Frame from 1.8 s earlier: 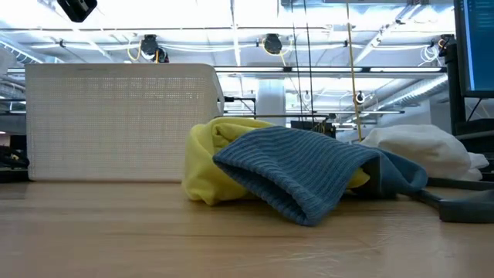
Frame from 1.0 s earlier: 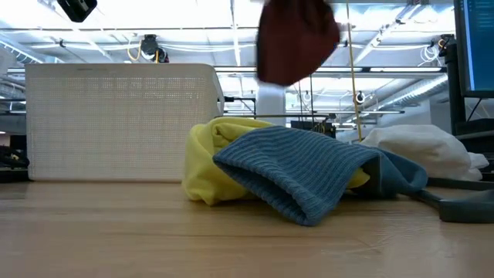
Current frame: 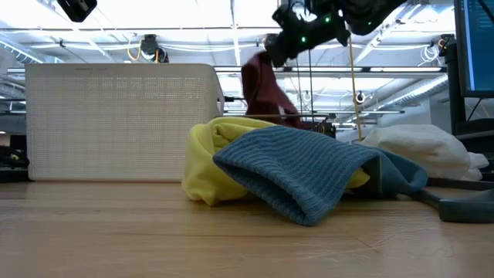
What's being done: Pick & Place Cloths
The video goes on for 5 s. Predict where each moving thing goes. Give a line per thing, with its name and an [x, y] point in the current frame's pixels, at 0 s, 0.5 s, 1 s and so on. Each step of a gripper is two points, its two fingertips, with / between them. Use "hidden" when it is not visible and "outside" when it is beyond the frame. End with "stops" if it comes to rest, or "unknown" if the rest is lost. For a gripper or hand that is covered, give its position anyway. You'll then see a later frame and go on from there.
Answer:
maroon cloth: [270, 104] [272, 128] [271, 133] [271, 138] stops
right gripper: [257, 59]/[260, 65] [267, 93]/[270, 97] [266, 98]/[270, 102] [266, 104]/[269, 107] [279, 99]/[283, 106] [312, 78]/[318, 97] [345, 57]/[353, 88] [355, 88]/[362, 110] [358, 133]/[364, 141] [373, 162]/[385, 169] [380, 171]/[387, 174]

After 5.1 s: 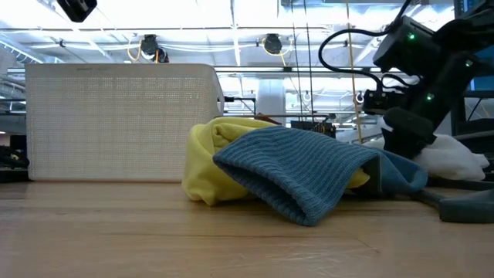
black sock: hidden [351, 148] [324, 71] [308, 32] [284, 9] [261, 11] [256, 15] [251, 20] [250, 23] [251, 23] [233, 17]
left gripper: [75, 22]/[81, 22] [79, 2]/[86, 2] outside outside outside outside outside outside outside outside outside
right gripper: [381, 171]/[387, 174] [352, 139]/[357, 142] [315, 7]/[320, 10] outside outside outside outside outside outside outside outside

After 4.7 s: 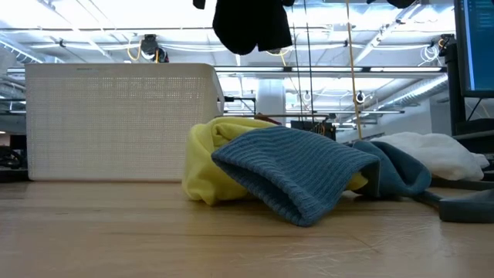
black sock: [250, 22] [222, 13] [195, 4] hidden hidden hidden hidden hidden hidden hidden hidden

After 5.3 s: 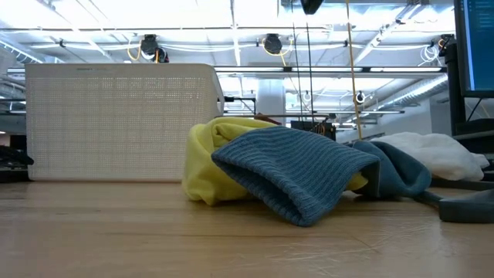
right gripper: [306, 14]/[313, 14] [312, 17]/[318, 17] [340, 24]/[360, 47] outside outside outside outside outside outside outside outside

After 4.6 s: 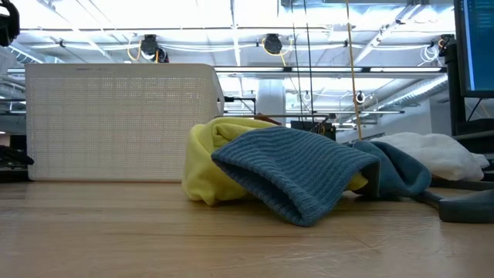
gray-green sock: hidden hidden [346, 20] [312, 19] [257, 16] [219, 22] [230, 28] [236, 31] [239, 32] [235, 27] [211, 15]

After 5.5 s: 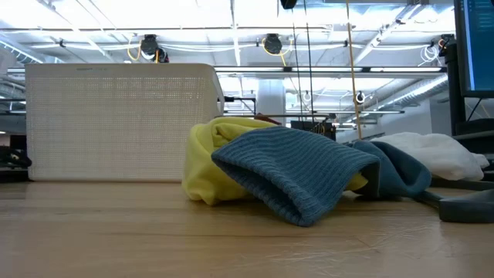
pale blue-gray cloth: hidden hidden hidden hidden hidden hidden [11, 80] [23, 53] hidden hidden hidden
right gripper: [285, 9]/[291, 9] [285, 9]/[291, 9] [293, 16]/[299, 15] [298, 19]/[303, 18] [298, 19]/[303, 18] [298, 19]/[304, 18] [299, 21]/[304, 20] stops

